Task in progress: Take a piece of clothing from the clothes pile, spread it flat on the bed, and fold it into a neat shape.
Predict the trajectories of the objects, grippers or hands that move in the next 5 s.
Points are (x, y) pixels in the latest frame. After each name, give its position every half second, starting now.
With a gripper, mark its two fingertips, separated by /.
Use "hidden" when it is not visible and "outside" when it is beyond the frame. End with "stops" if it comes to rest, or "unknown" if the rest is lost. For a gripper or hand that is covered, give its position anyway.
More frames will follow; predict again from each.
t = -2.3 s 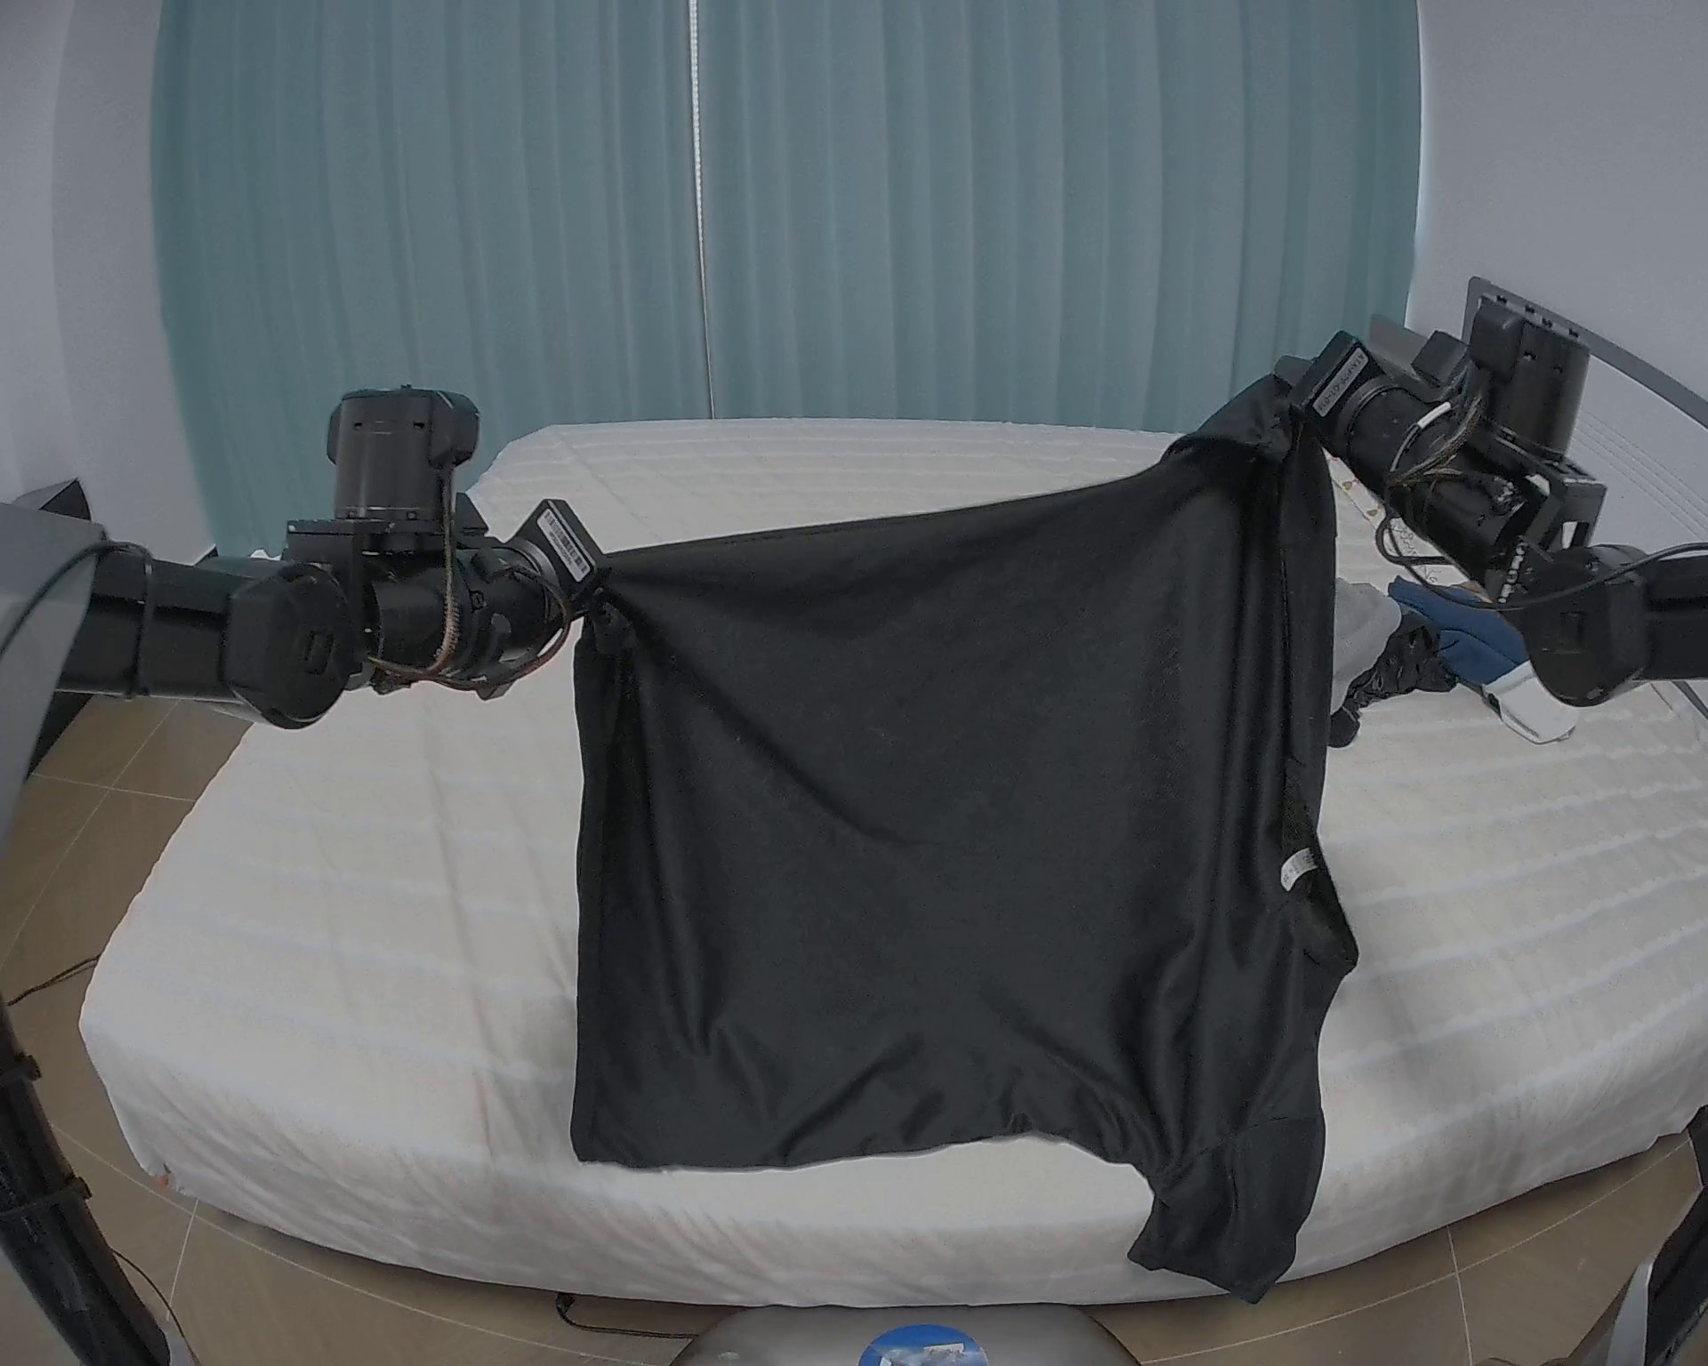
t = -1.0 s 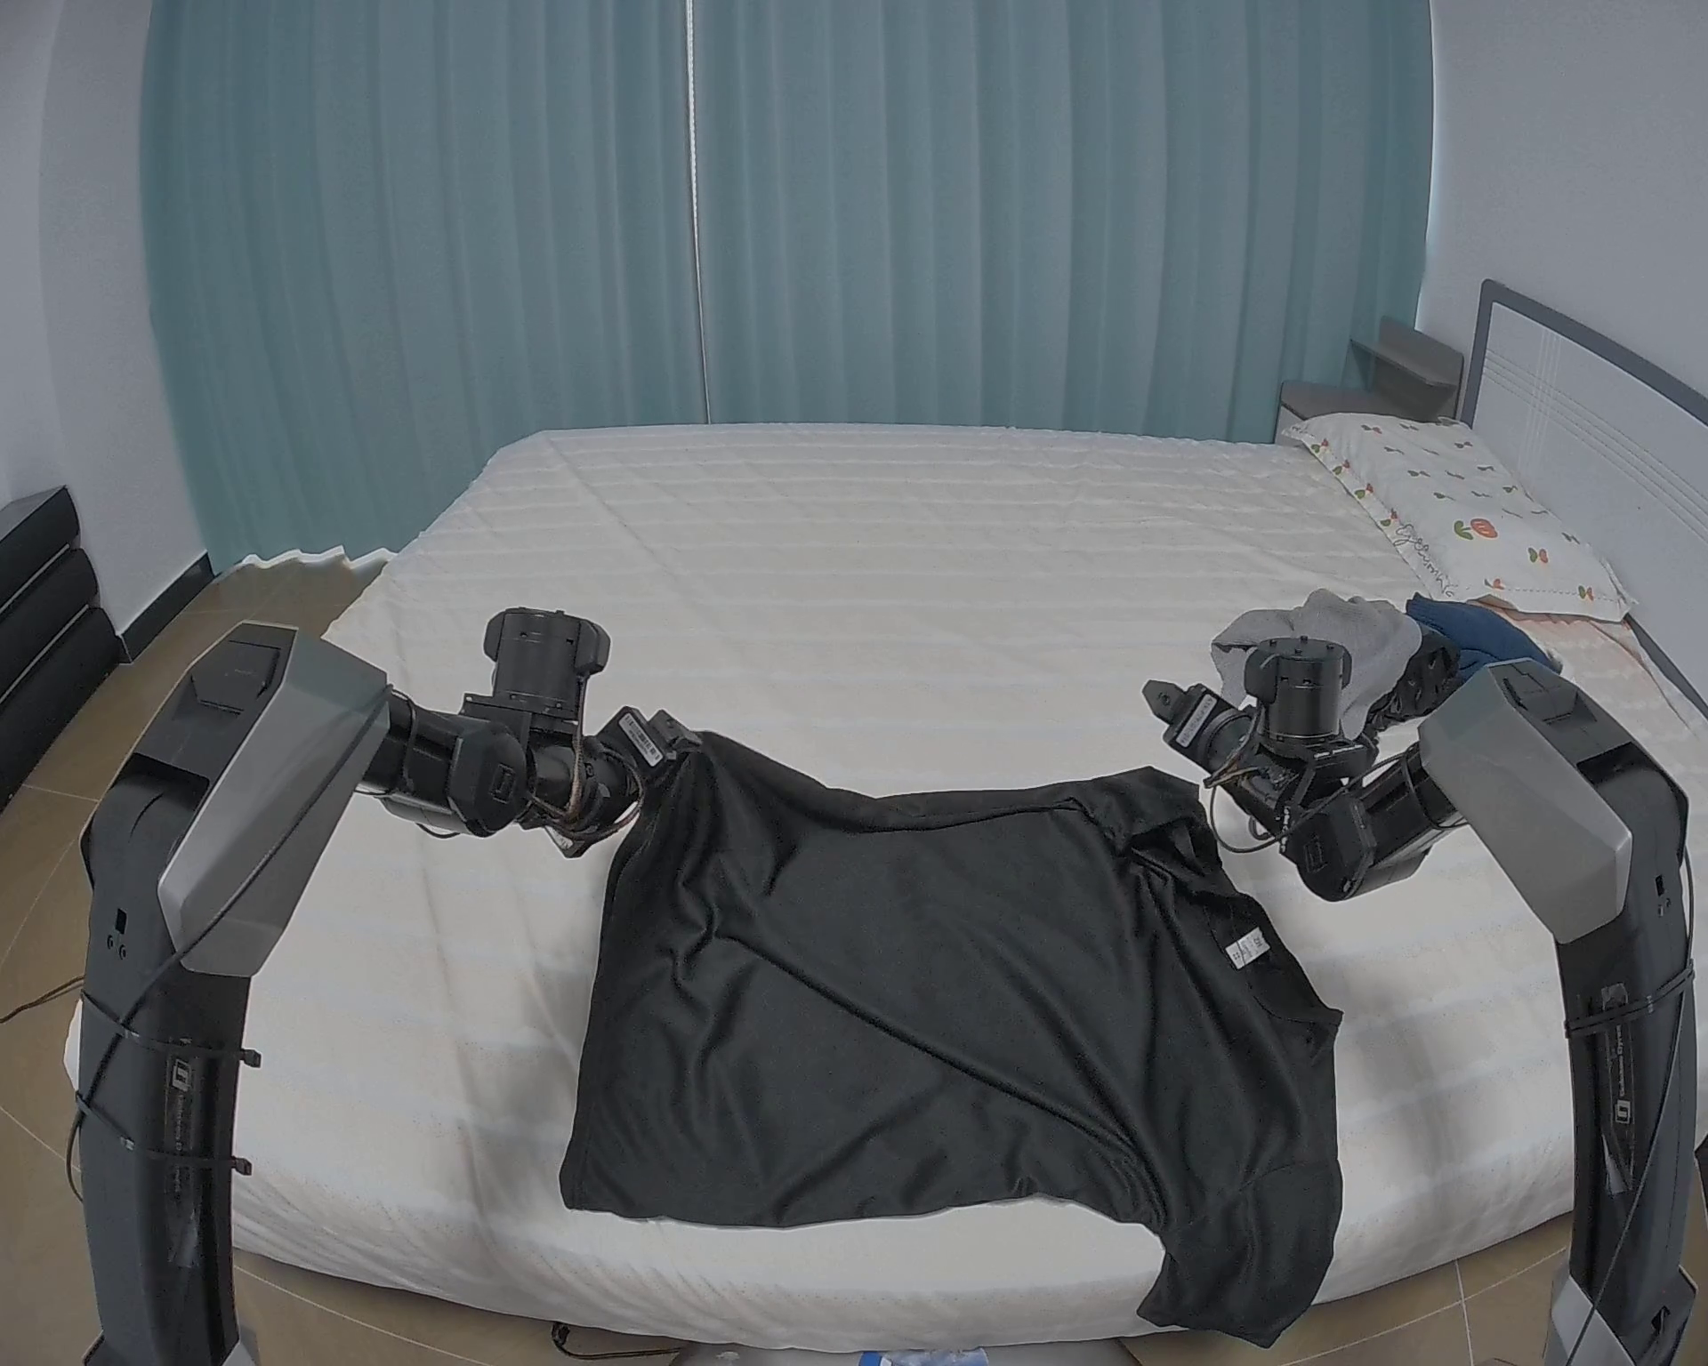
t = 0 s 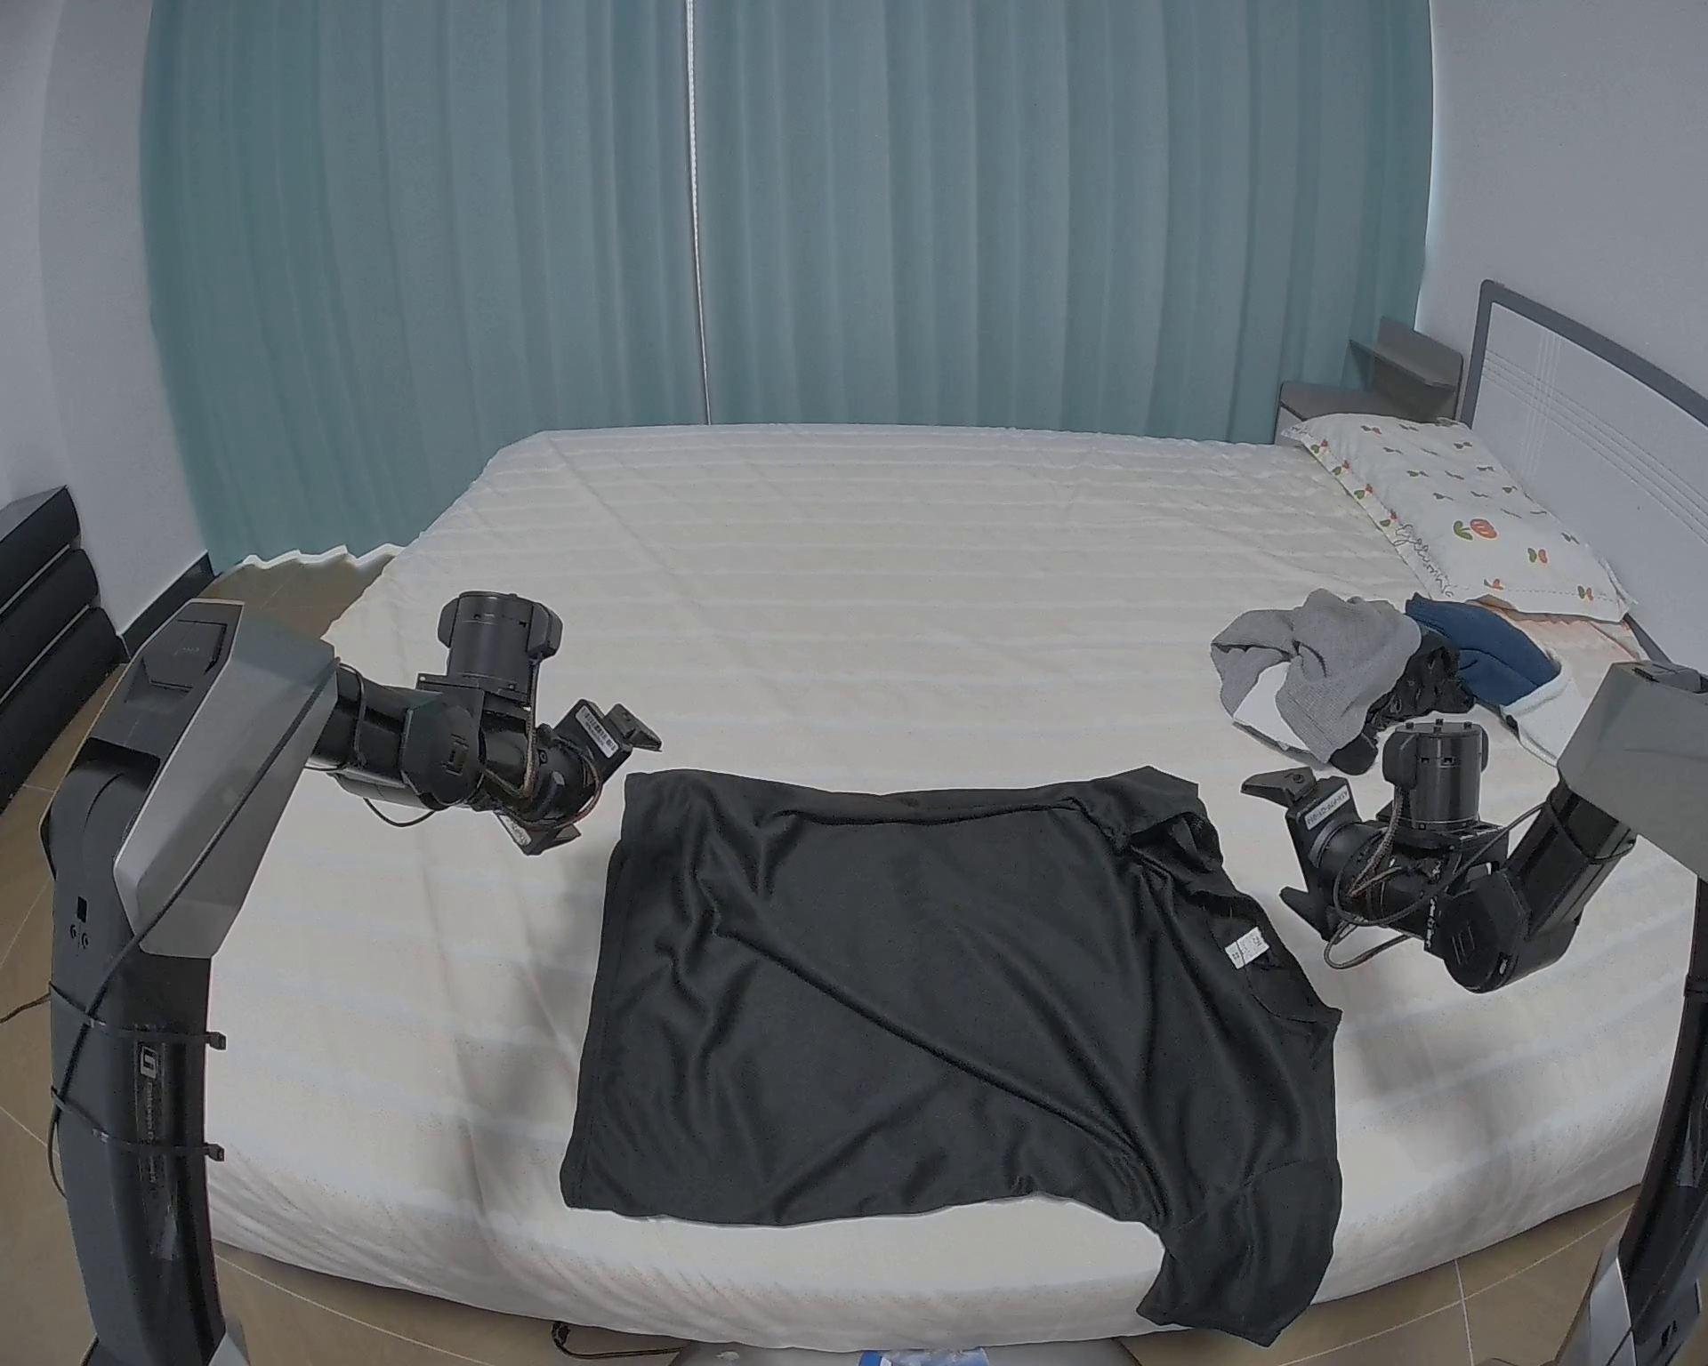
robot's left gripper: (579, 831)/(657, 750) (579, 824)/(666, 756) (609, 819)/(694, 755) (633, 825)/(683, 789) (600, 747)/(604, 743) (573, 718)/(582, 710) (543, 788)/(609, 707) (524, 892)/(591, 807) (559, 940)/(622, 849) (561, 962)/(626, 871) (563, 968)/(628, 878)
robot's right gripper: (1252, 778)/(1285, 882) (1250, 809)/(1282, 913) (1244, 824)/(1277, 927) (1242, 823)/(1275, 926) (1249, 798)/(1280, 902) (1251, 795)/(1282, 898) (1207, 784)/(1248, 885) (1141, 757)/(1209, 839) (1130, 773)/(1211, 834) (1157, 806)/(1162, 809) (1183, 631)/(1187, 634)

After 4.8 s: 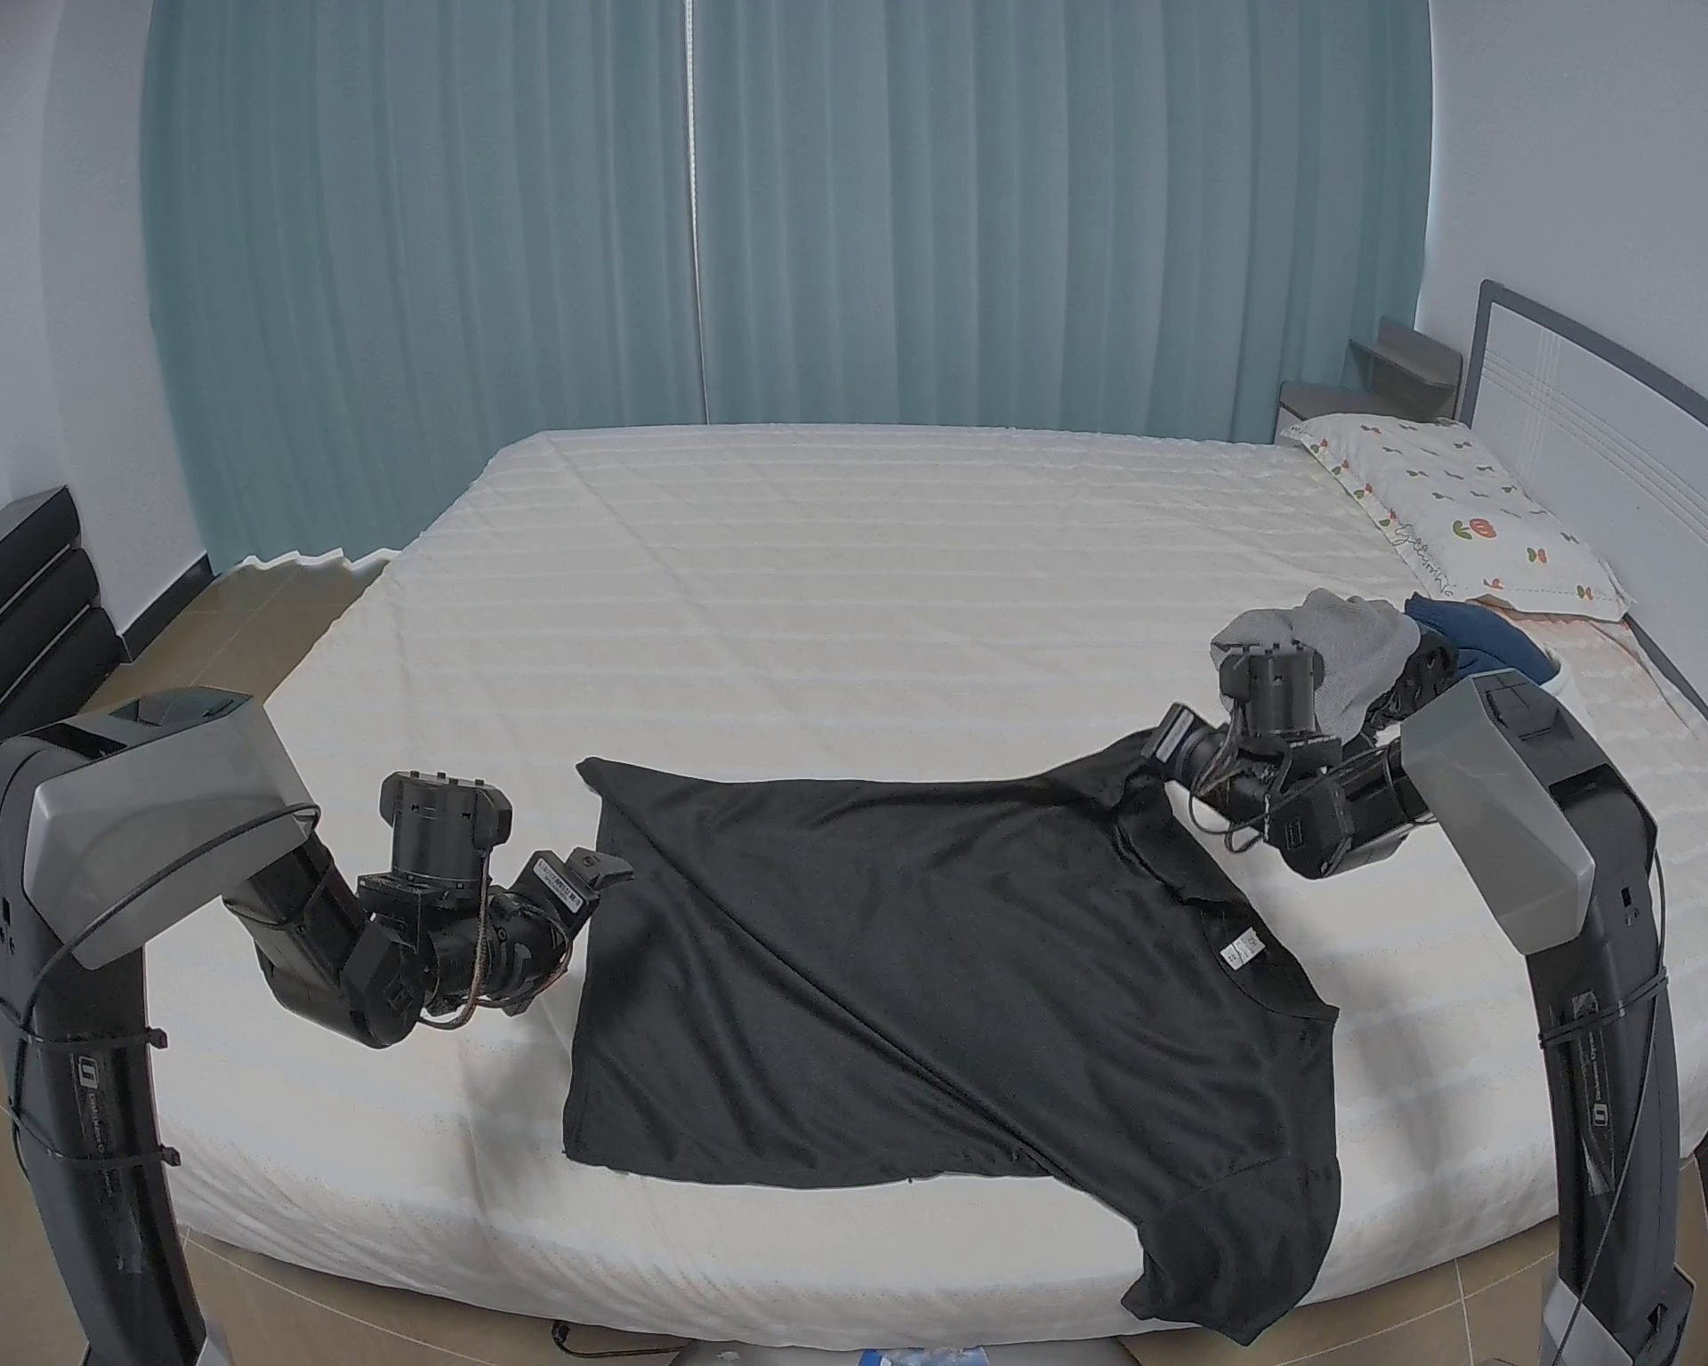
robot's right gripper: (1172, 710)/(1177, 713) (1169, 652)/(1173, 655) (1146, 703)/(1217, 757) (1194, 760)/(1262, 833) (1158, 831)/(1222, 920) (1153, 828)/(1194, 885) (1218, 817)/(1221, 822) (1232, 785)/(1261, 836) (1179, 811)/(1232, 908) (1172, 778)/(1228, 882) (1163, 822)/(1218, 922)

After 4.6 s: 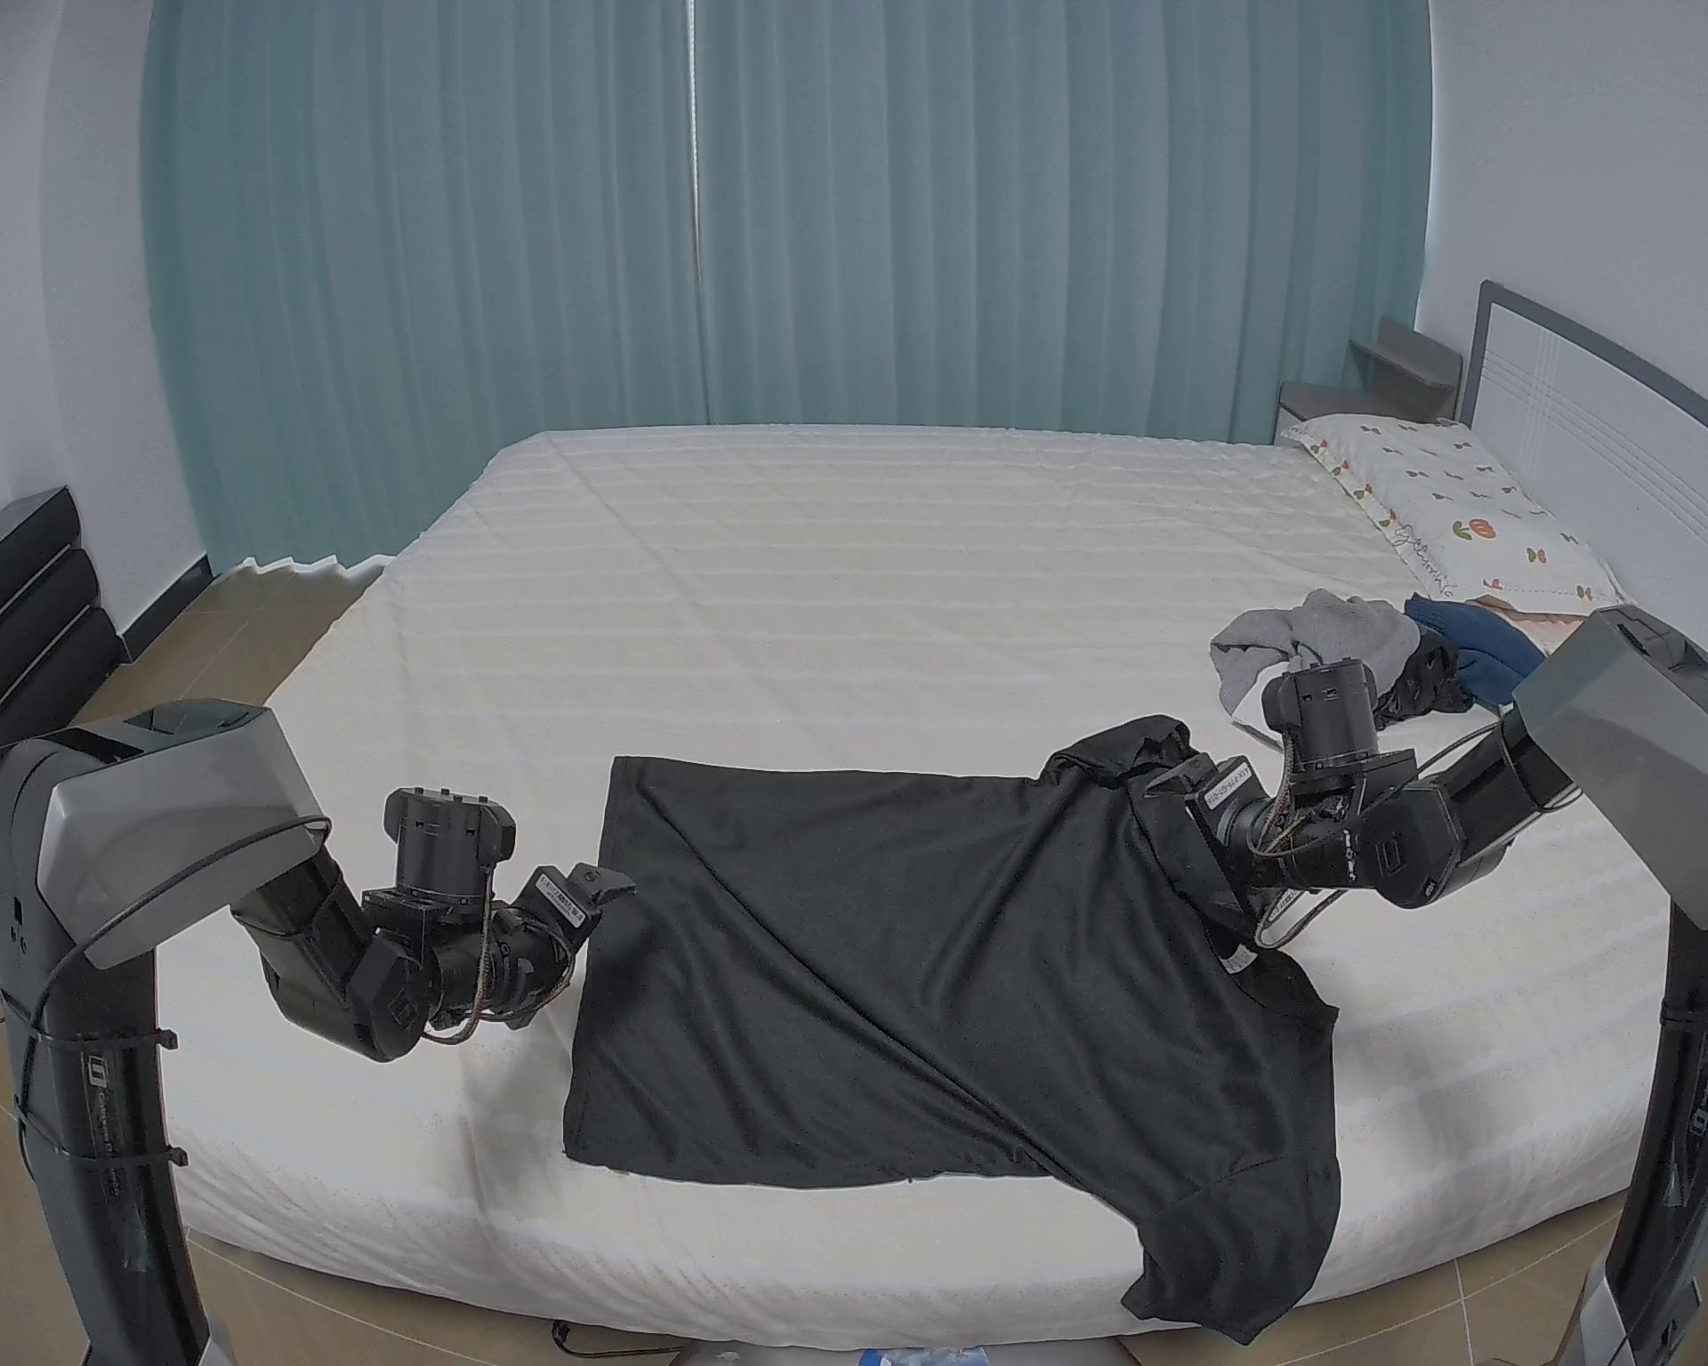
black T-shirt: (966, 987) (966, 987) (971, 986) (977, 984) (977, 984) (977, 984) (977, 984) (977, 953) (956, 935) (918, 941) (902, 947)
robot's left gripper: (564, 979)/(628, 889) (564, 979)/(628, 890) (564, 979)/(629, 890) (565, 979)/(629, 890) (565, 979)/(629, 890) (561, 989)/(626, 900) (552, 967)/(618, 874) (570, 1057)/(640, 960) (583, 1056)/(651, 954) (534, 1104)/(622, 1026) (494, 1132)/(580, 1059)
robot's right gripper: (1163, 782)/(1219, 888) (1166, 830)/(1220, 930) (1190, 787)/(1237, 883) (1302, 749)/(1336, 846) (1269, 765)/(1315, 858) (1238, 782)/(1290, 873) (1261, 849)/(1324, 936) (1293, 880)/(1349, 965) (1286, 896)/(1344, 981) (1264, 929)/(1328, 1006) (1251, 968)/(1317, 1038)

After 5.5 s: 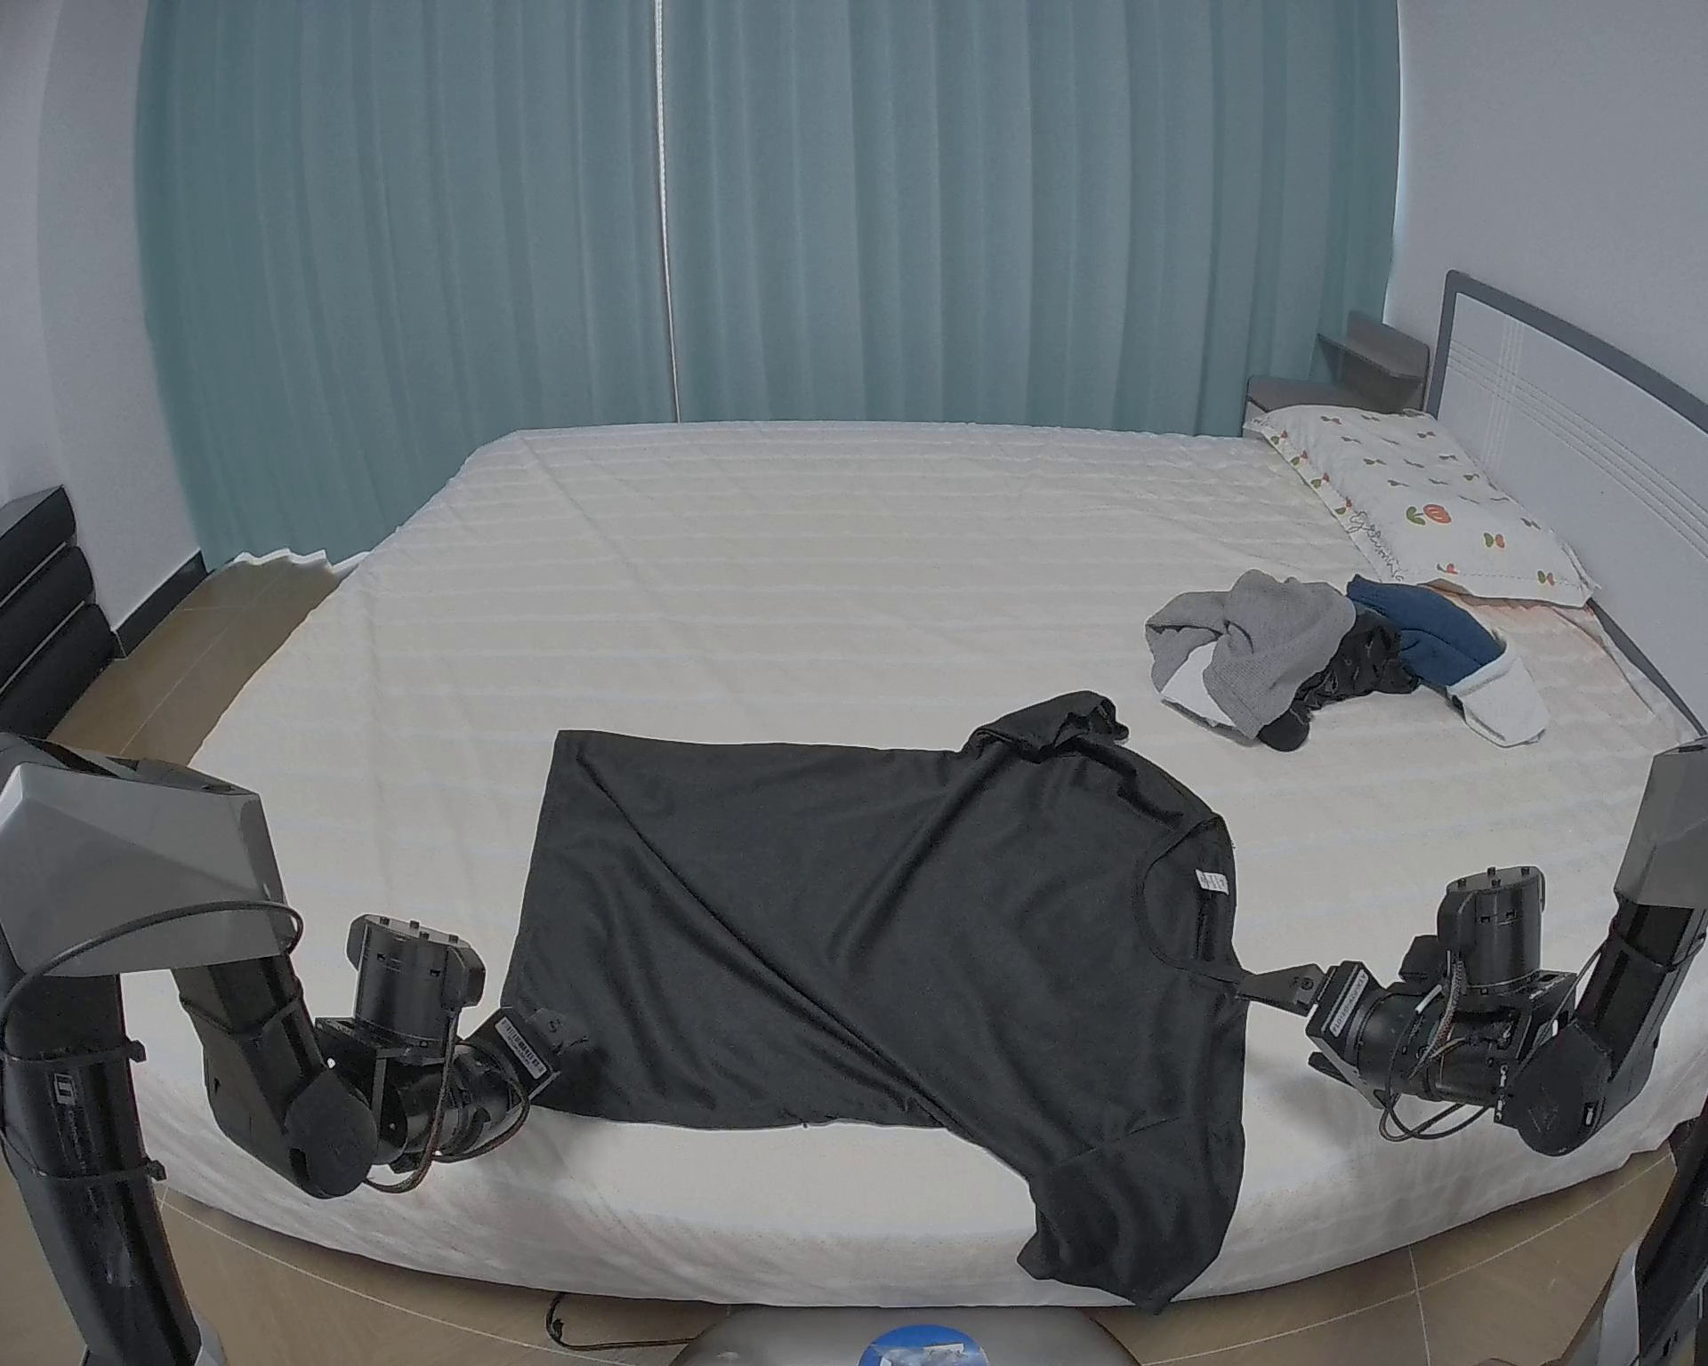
black T-shirt: (902, 947) (892, 957) (878, 968) (870, 974) (871, 975) (873, 977) (879, 983) (886, 993) (884, 997) (882, 998) (903, 1000)
robot's left gripper: (494, 1107)/(575, 1037) (486, 1116)/(491, 1113) (413, 1150)/(419, 1149) (403, 1147)/(409, 1145) (405, 1150)/(411, 1148) (406, 1148)/(412, 1147) (406, 1155)/(412, 1153) (406, 1164)/(412, 1163) (372, 1172)/(480, 1149) (380, 1113)/(481, 1071) (385, 1099)/(482, 1050)
robot's right gripper: (1248, 979)/(1315, 1048) (1225, 1035)/(1303, 1087) (1202, 1038)/(1276, 1079) (1292, 1054)/(1296, 1056) (1233, 1055)/(1303, 1089) (1209, 1098)/(1224, 1105) (1288, 1113)/(1293, 1114) (1310, 1130)/(1316, 1131) (1259, 1108)/(1348, 1122) (1287, 1048)/(1371, 1072) (1292, 1027)/(1374, 1055)

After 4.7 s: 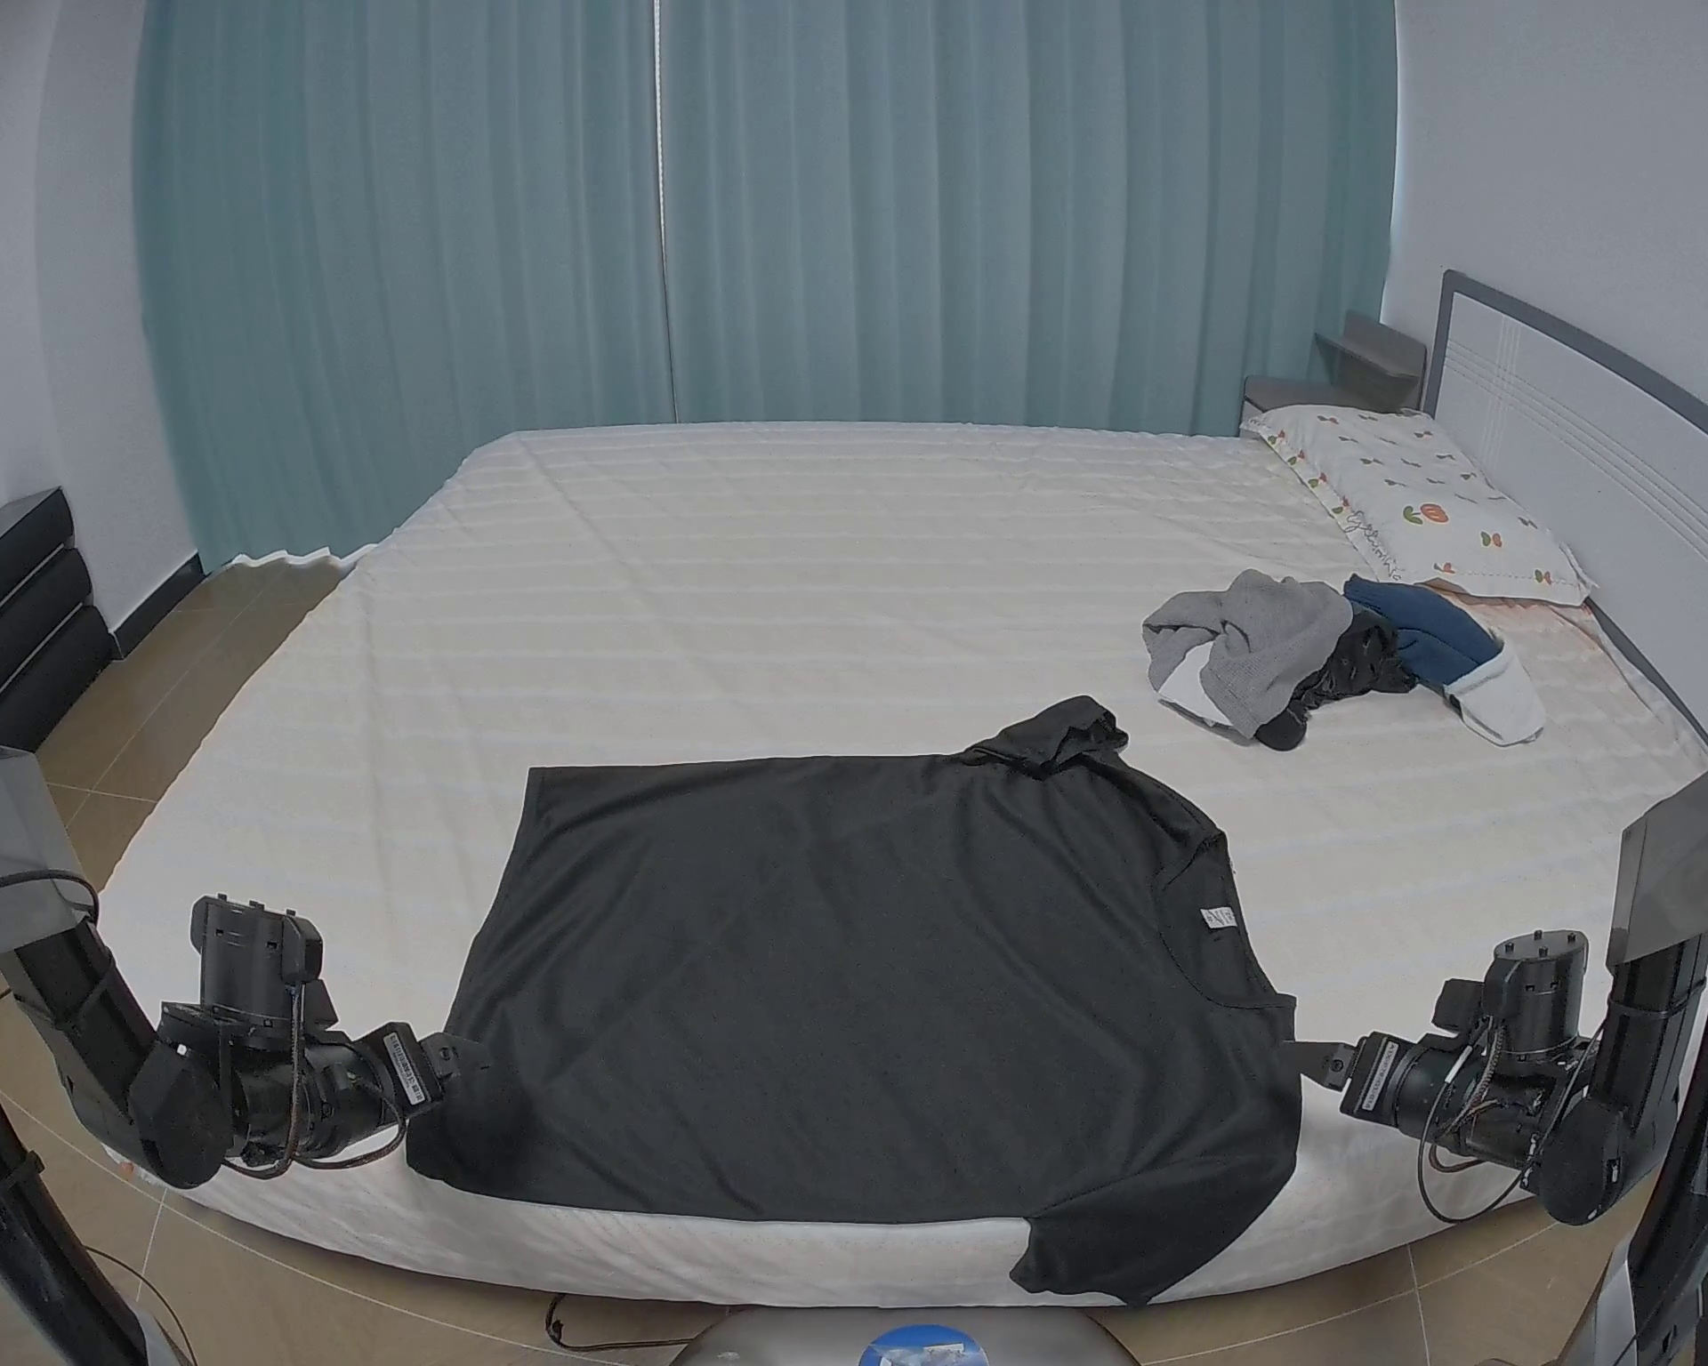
black T-shirt: (881, 998) (916, 1002) (939, 1015) (939, 1044) (937, 1050) (956, 1055) (958, 1075) stops
robot's left gripper: (386, 1104)/(484, 1056) (386, 1095)/(482, 1047) (405, 1065)/(485, 990) (413, 1042)/(488, 960) (416, 1047)/(490, 964) (414, 1047)/(485, 961) (425, 1019)/(498, 933) (473, 916)/(544, 831) (532, 853)/(603, 775) (558, 852)/(630, 782) (571, 851)/(615, 812)

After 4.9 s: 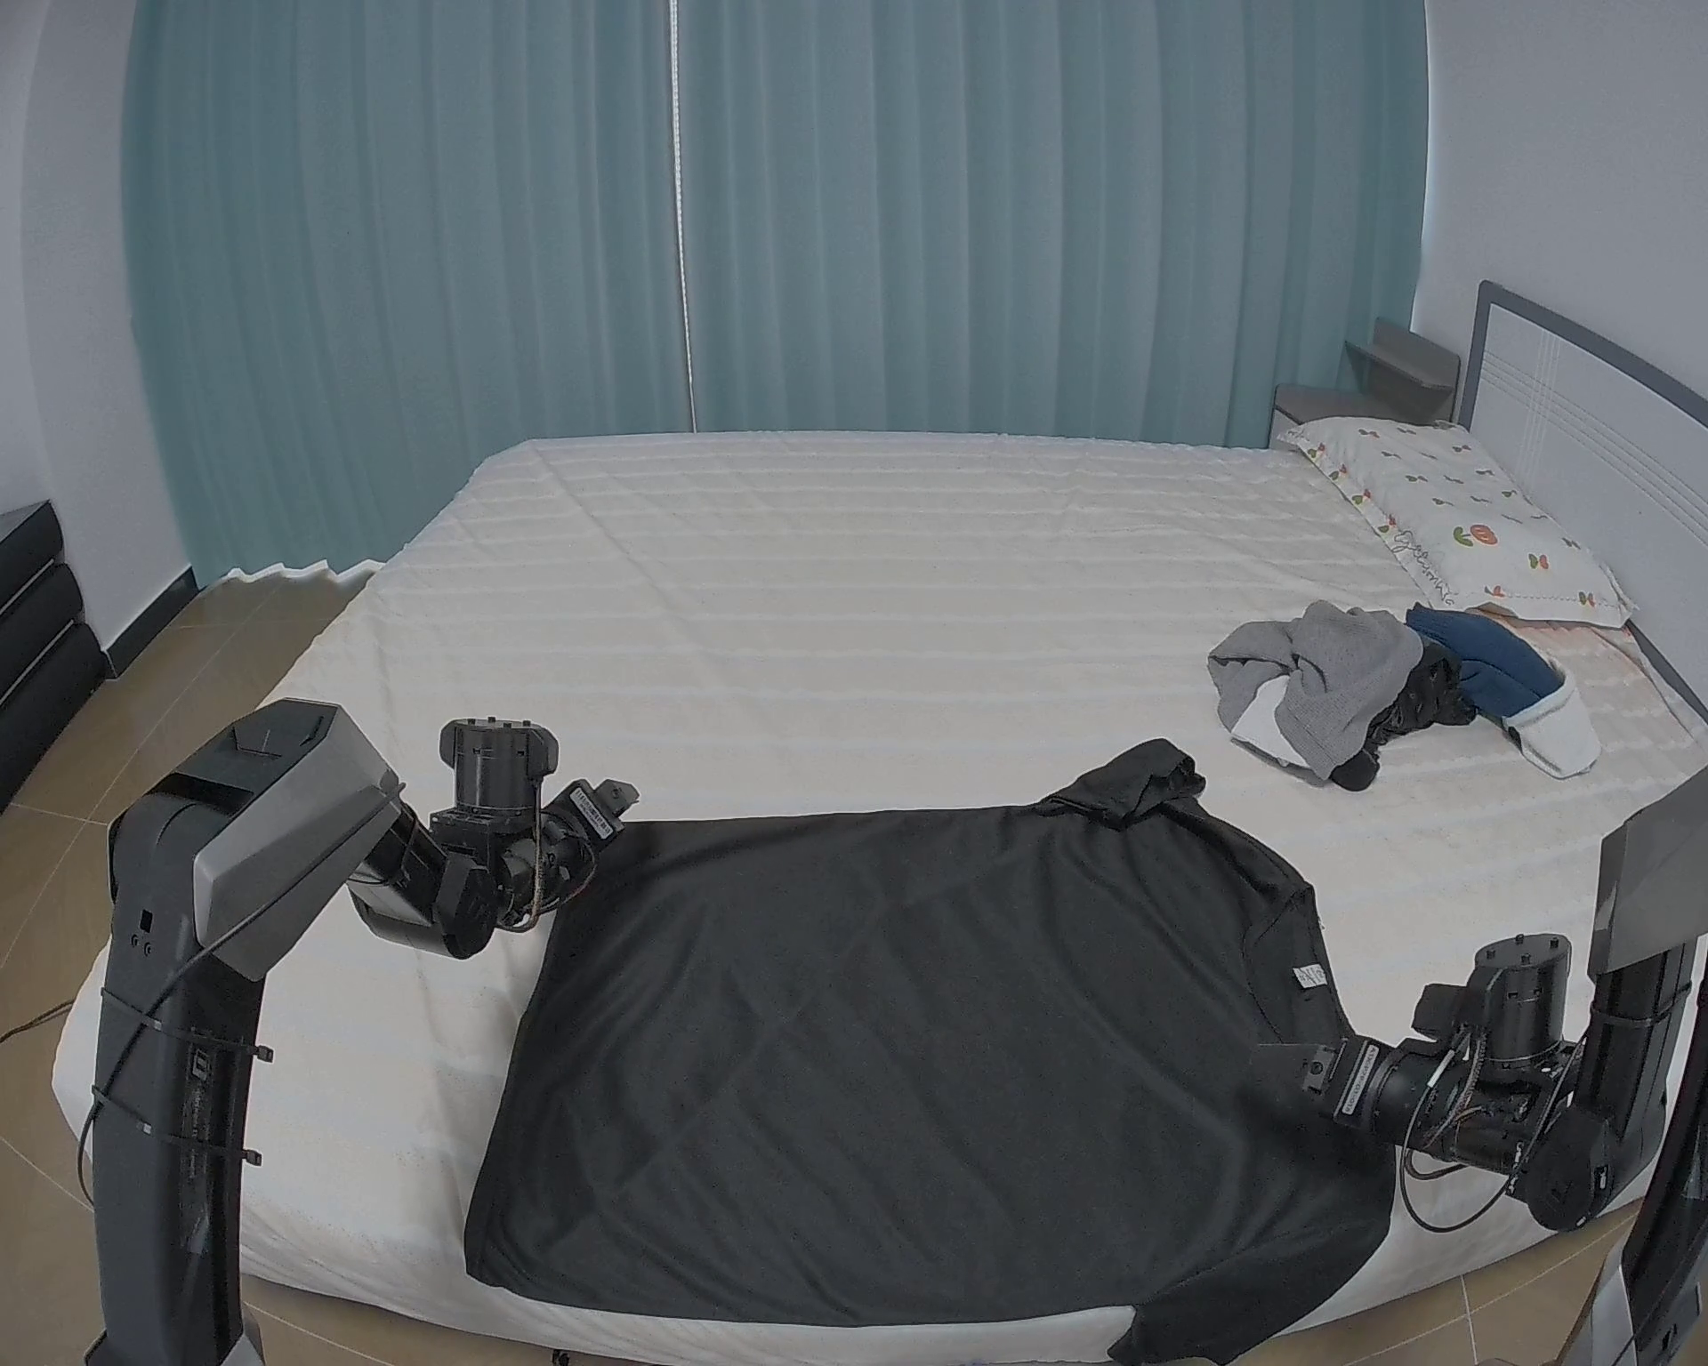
robot's left gripper: (561, 861)/(628, 801) (561, 815)/(565, 812) (552, 798)/(556, 795) (525, 834)/(582, 783) (500, 845)/(567, 774) (516, 868)/(573, 787) (521, 887)/(575, 804) stops
robot's right gripper: (1261, 1041)/(1341, 1072) (1261, 1042)/(1341, 1073) (1261, 1037)/(1340, 1068) (1256, 1001)/(1335, 1033) (1186, 876)/(1268, 916) (1112, 772)/(1189, 838) (1098, 750)/(1168, 820) (1133, 637)/(1184, 710) (1190, 645)/(1244, 714) (1207, 735)/(1271, 784) (1226, 777)/(1237, 785)

